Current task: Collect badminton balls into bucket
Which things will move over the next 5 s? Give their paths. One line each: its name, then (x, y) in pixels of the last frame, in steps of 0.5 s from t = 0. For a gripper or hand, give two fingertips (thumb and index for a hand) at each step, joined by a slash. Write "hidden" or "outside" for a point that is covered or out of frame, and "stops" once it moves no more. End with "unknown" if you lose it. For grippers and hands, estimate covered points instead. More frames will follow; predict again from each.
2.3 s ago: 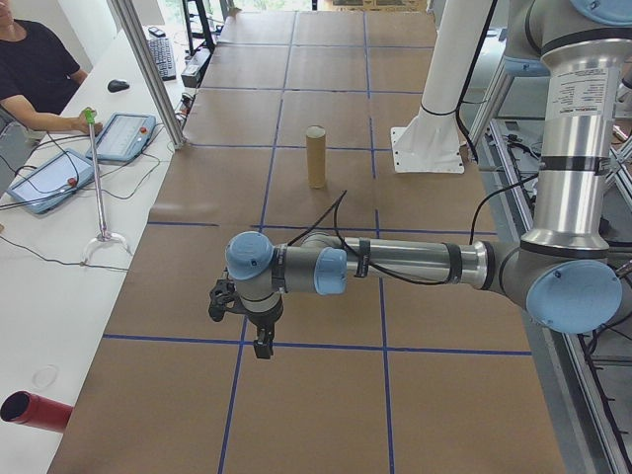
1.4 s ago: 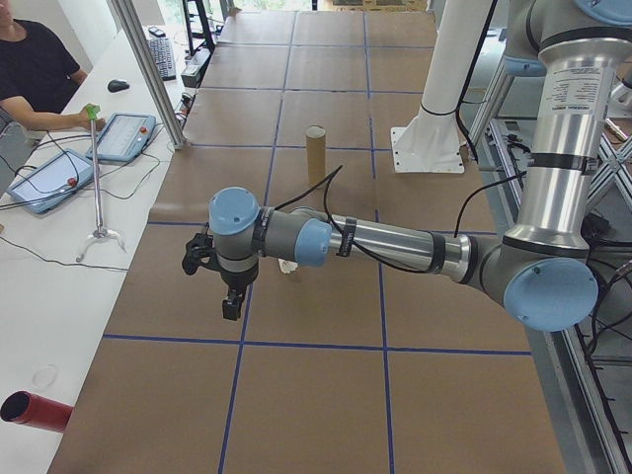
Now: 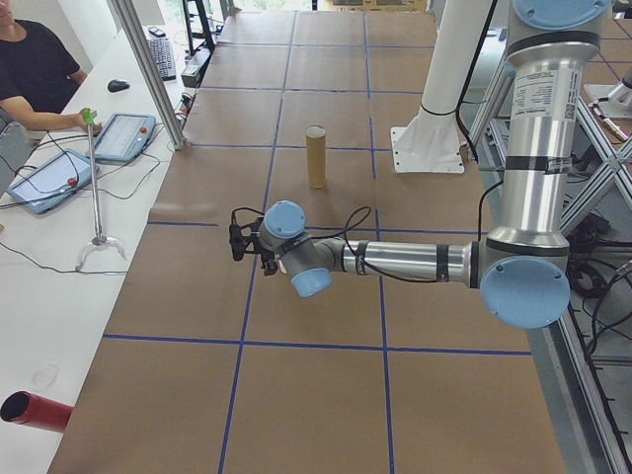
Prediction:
white badminton shuttlecock: (287, 265) (287, 265) (287, 265) (287, 264) (287, 260) (287, 256) (281, 235) (272, 198) (268, 165) (274, 139) (282, 116)
black robot gripper: (269, 275)/(274, 263) (277, 274)/(281, 262) (285, 274)/(289, 261) (291, 272)/(294, 260) (291, 268)/(293, 258) (290, 263)/(293, 256) (285, 241)/(287, 235) (275, 204)/(277, 198) (271, 170)/(273, 165) (276, 141)/(280, 138) (283, 116)/(288, 114)
human hand (nearer the camera) on the left: (91, 117)/(101, 125) (91, 117)/(101, 125) (91, 117)/(101, 125) (91, 117)/(101, 125) (91, 117)/(101, 125) (91, 117)/(101, 125) (86, 111)/(95, 119) (78, 100)/(85, 108) (80, 93)/(86, 98) (100, 89)/(109, 89) (117, 87)/(129, 82)

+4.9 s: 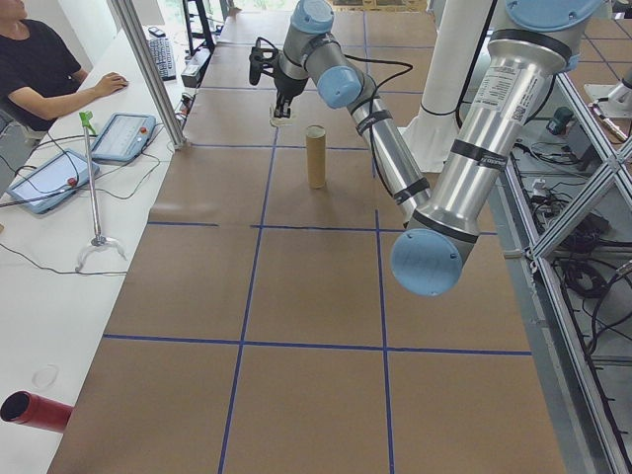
white badminton shuttlecock: (279, 118) (293, 107) (304, 106) (314, 106) (315, 108) (312, 112) (312, 115) (313, 117) (314, 120) (315, 130) (315, 130)
black robot gripper: (280, 118)/(286, 116) (292, 111)/(296, 107) (304, 107)/(308, 104) (315, 104)/(319, 101) (315, 105)/(319, 103) (311, 107)/(316, 106) (311, 111)/(316, 110) (311, 114)/(316, 114) (312, 117)/(318, 117) (310, 115)/(325, 108) (293, 123)/(309, 114)
human hand (nearer the camera) on the left: (117, 87)/(128, 82) (117, 87)/(129, 82) (117, 87)/(129, 82) (117, 87)/(129, 82) (131, 72)/(144, 68) (151, 52)/(163, 48) (144, 60)/(156, 56) (131, 74)/(143, 69) (120, 87)/(131, 82) stops

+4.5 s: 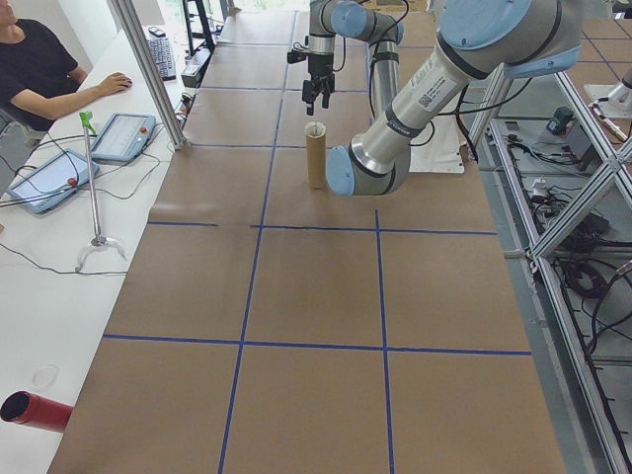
black robot gripper: (310, 115)/(325, 108) (293, 123)/(309, 114) (276, 149)/(292, 137) (258, 204)/(271, 191) (240, 259)/(250, 245) (239, 299)/(248, 285) (249, 329)/(256, 317) (257, 354)/(263, 343) (262, 358)/(266, 345) stops
human hand (nearer the camera) on the left: (120, 88)/(132, 83) (120, 86)/(129, 80) (116, 89)/(123, 84) (105, 101)/(113, 101) (94, 113)/(102, 117) (91, 117)/(100, 122) (93, 116)/(102, 121) (95, 115)/(104, 120) stops

